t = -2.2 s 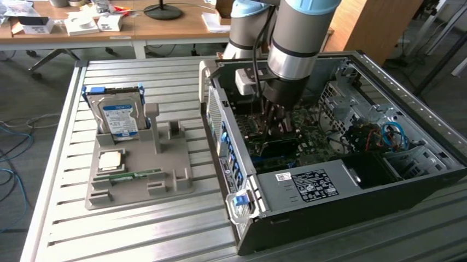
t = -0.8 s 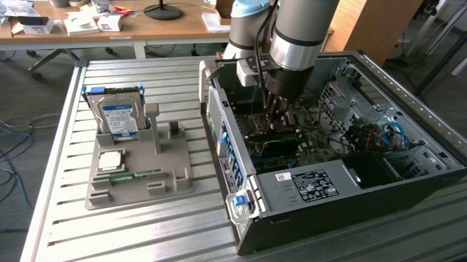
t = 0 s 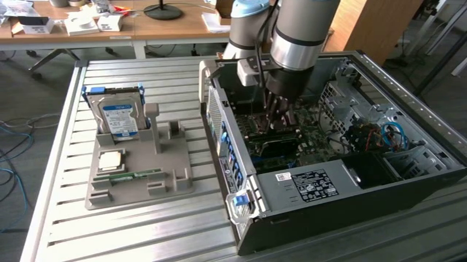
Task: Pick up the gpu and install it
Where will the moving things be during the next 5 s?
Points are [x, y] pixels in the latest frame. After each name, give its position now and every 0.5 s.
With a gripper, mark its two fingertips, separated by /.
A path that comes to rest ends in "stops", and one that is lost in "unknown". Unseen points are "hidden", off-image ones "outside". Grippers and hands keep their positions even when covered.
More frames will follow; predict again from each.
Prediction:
gripper: [271, 131]/[271, 131] [272, 131]/[272, 131] [271, 131]/[272, 131] [270, 131]/[270, 131] [267, 131]/[267, 132] [264, 132]/[265, 132] [262, 132]/[262, 132] [258, 133]/[258, 133] [255, 133]/[255, 134] [253, 134]/[253, 134] [250, 134]/[251, 134]

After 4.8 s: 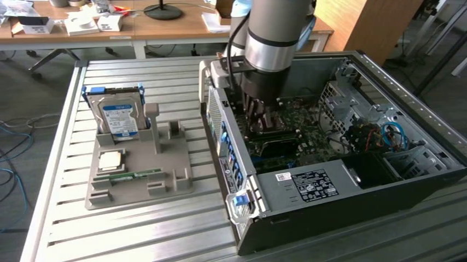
gripper: [251, 134]/[251, 134] [249, 134]/[249, 135] [247, 135]/[247, 135] [246, 135]/[246, 135] [245, 135]/[245, 135] stops

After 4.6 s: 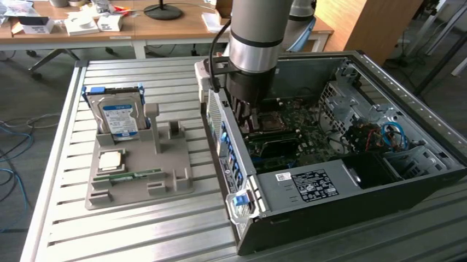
gripper: [241, 136]/[241, 136] [242, 135]/[242, 136] [244, 135]/[244, 135] [246, 135]/[246, 135] [249, 134]/[249, 135] [253, 134]/[253, 134] [258, 133]/[258, 133] [263, 132]/[263, 132] [269, 131]/[269, 131] [274, 130]/[274, 131] [276, 130]/[276, 130]

